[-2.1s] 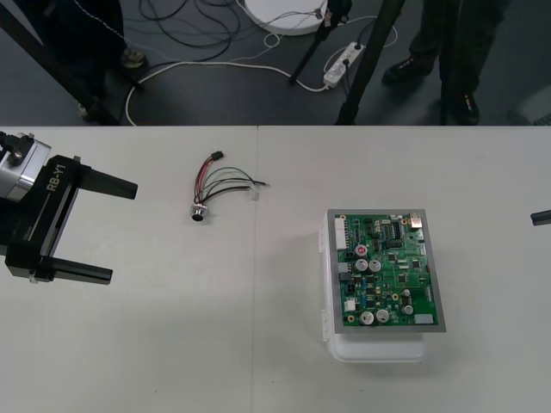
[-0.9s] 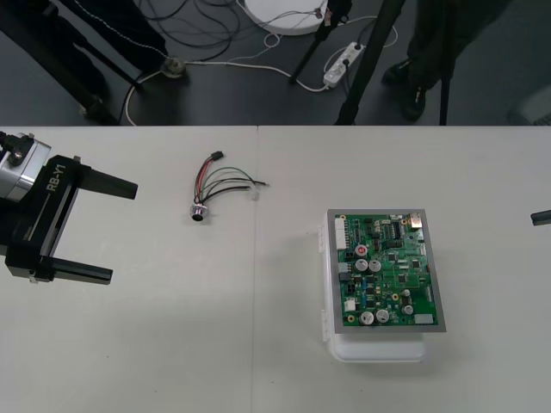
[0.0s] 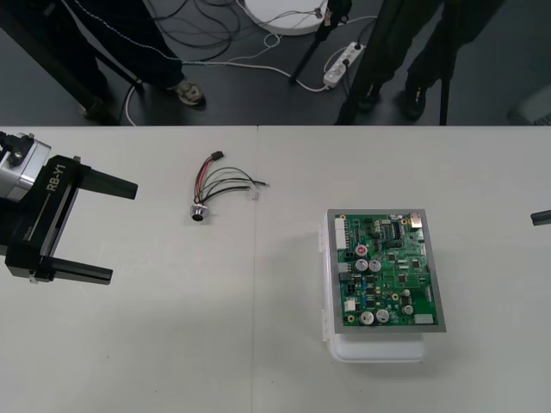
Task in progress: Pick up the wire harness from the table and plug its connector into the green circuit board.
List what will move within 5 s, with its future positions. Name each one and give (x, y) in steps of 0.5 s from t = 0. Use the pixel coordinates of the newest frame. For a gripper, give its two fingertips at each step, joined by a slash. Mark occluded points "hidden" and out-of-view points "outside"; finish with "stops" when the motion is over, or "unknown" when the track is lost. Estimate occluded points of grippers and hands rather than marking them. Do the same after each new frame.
left gripper: (136, 192)/(111, 277) (136, 192)/(111, 277) (138, 201)/(114, 285) (141, 207)/(119, 288) (144, 199)/(130, 270) (164, 192)/(167, 249) (184, 173)/(202, 219) (188, 176)/(210, 209) (189, 185)/(214, 213) (190, 190)/(216, 216) (191, 195)/(218, 219)
right gripper: (531, 219)/(549, 305) (531, 219)/(549, 305) (531, 219)/(549, 305) (531, 222)/(549, 307) (531, 234)/(549, 320) (548, 236)/(549, 324) outside (503, 259)/(523, 348) (484, 247)/(507, 330) (478, 238)/(495, 319) (473, 229)/(484, 308)

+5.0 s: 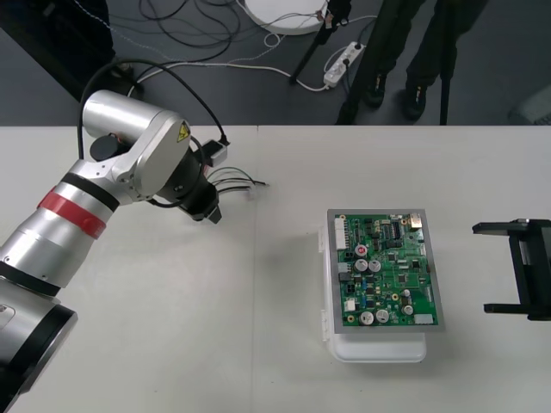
multicolored wire harness: (220, 185) (220, 185) (220, 185) (220, 185) (220, 185) (220, 185) (220, 185) (220, 185) (219, 180) (225, 164) (231, 139)
left gripper: (191, 195)/(218, 219) (190, 201)/(216, 225) (196, 195)/(222, 218) (194, 198)/(221, 219) (193, 200)/(220, 220) (192, 203)/(217, 220) (197, 206)/(207, 213) (197, 207)/(206, 213) (196, 202)/(204, 208) (205, 178)/(214, 184) (209, 161)/(216, 169)

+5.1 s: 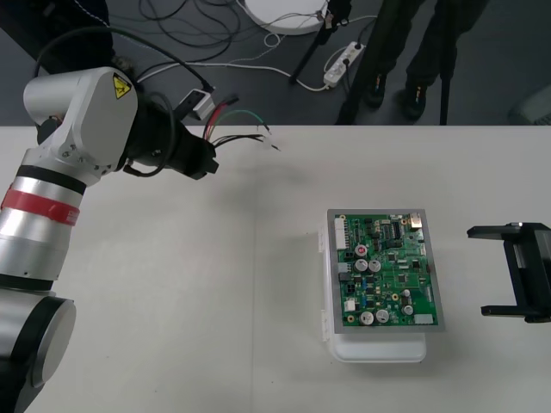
multicolored wire harness: (232, 134) (250, 136) (269, 139) (265, 157) (265, 168) (283, 167) (302, 173) (312, 171) (315, 163) stops
left gripper: (209, 158)/(216, 167) (223, 168)/(230, 179) (236, 177)/(244, 190) (229, 194)/(239, 213) (226, 203)/(235, 227) (241, 199)/(250, 223) (258, 198)/(266, 221) (264, 192)/(273, 213) (267, 181)/(276, 201) (266, 176)/(275, 196) (266, 176)/(275, 195)
right gripper: (467, 232)/(481, 311) (467, 232)/(481, 310) (467, 232)/(481, 310) (464, 234)/(481, 312) (454, 239)/(480, 317) (424, 231)/(461, 302) (423, 198)/(458, 261) (428, 169)/(448, 224) (424, 146)/(423, 189) (433, 118)/(412, 146) (430, 121)/(408, 143)

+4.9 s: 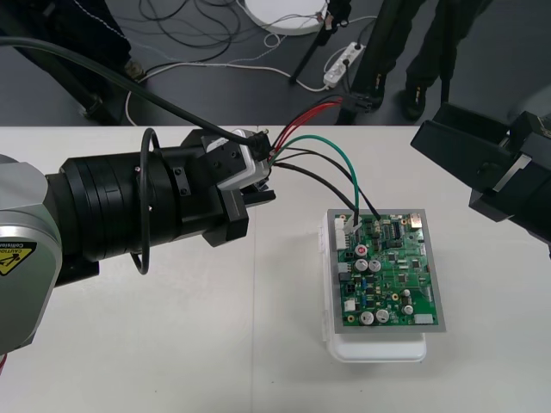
multicolored wire harness: (313, 159) (313, 159) (314, 160) (314, 160) (314, 160) (314, 160) (314, 160) (314, 160) (318, 154) (326, 142) (333, 138)
left gripper: (266, 176)/(275, 195) (266, 176)/(275, 194) (267, 177)/(276, 196) (267, 177)/(276, 196) (267, 177)/(276, 196) (267, 177)/(276, 196) (267, 177)/(276, 196) (267, 177)/(276, 196) (265, 172)/(278, 201) (259, 158)/(282, 212) (256, 150)/(287, 221)
right gripper: (437, 116)/(416, 136) (399, 143)/(377, 173) (379, 129)/(354, 159) (367, 109)/(345, 134) (363, 99)/(343, 119) (361, 98)/(338, 114) (359, 101)/(335, 117) (352, 102)/(338, 115) (347, 102)/(342, 113) (347, 102)/(341, 112) (352, 100)/(347, 111)

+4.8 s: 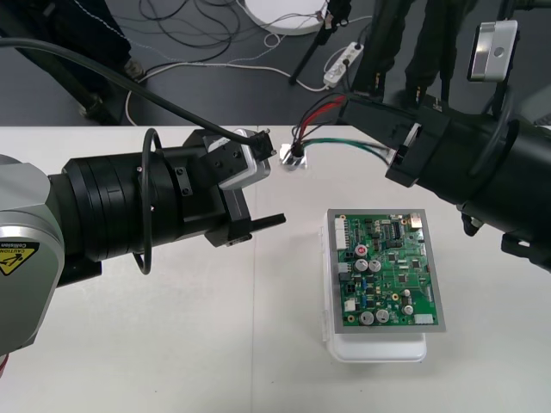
multicolored wire harness: (331, 135) (335, 142) (349, 153) (395, 176) (412, 196) (407, 214) (397, 220) (371, 217) (348, 209) (326, 200) (311, 194)
left gripper: (256, 150)/(285, 219) (258, 151)/(290, 224) (258, 152)/(289, 230) (259, 154)/(276, 237) (286, 154)/(291, 241) (299, 152)/(300, 245) (316, 140)/(317, 239) (322, 134)/(323, 235) stops
right gripper: (346, 102)/(341, 112) (360, 98)/(355, 109) (384, 100)/(379, 113) (439, 126)/(434, 144) (465, 156)/(458, 178) (458, 185)/(451, 210) (445, 197)/(438, 223) (418, 191)/(411, 219) (390, 181)/(382, 209) (361, 172)/(354, 198) (341, 165)/(334, 191)

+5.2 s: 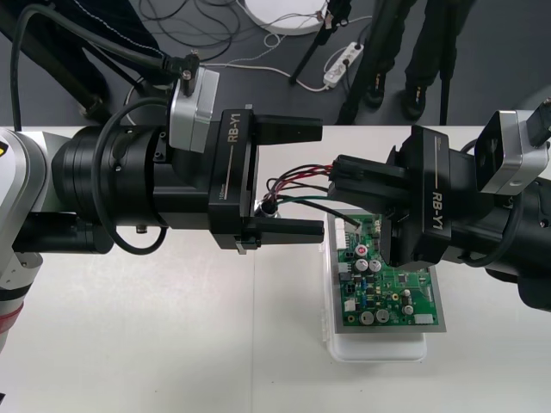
multicolored wire harness: (307, 193) (305, 194) (300, 194) (300, 194) (300, 194) (294, 206) (295, 201) (296, 201) (296, 201) (284, 216) (264, 231)
left gripper: (322, 130)/(324, 231) (325, 126)/(325, 230) (326, 127)/(326, 231) (326, 127)/(326, 231) (326, 136)/(325, 219) (322, 163)/(321, 178) (322, 163)/(321, 178) (322, 164)/(321, 179) (321, 165)/(320, 180) (307, 183)/(306, 198) (282, 203)/(282, 215)
right gripper: (336, 163)/(328, 189) (330, 166)/(324, 191) (324, 166)/(318, 191) (325, 165)/(319, 190) (325, 165)/(319, 190) (327, 161)/(322, 185) (327, 161)/(322, 185) (342, 143)/(335, 207) (358, 126)/(347, 230) (425, 150)/(425, 271) (477, 206)/(493, 321)

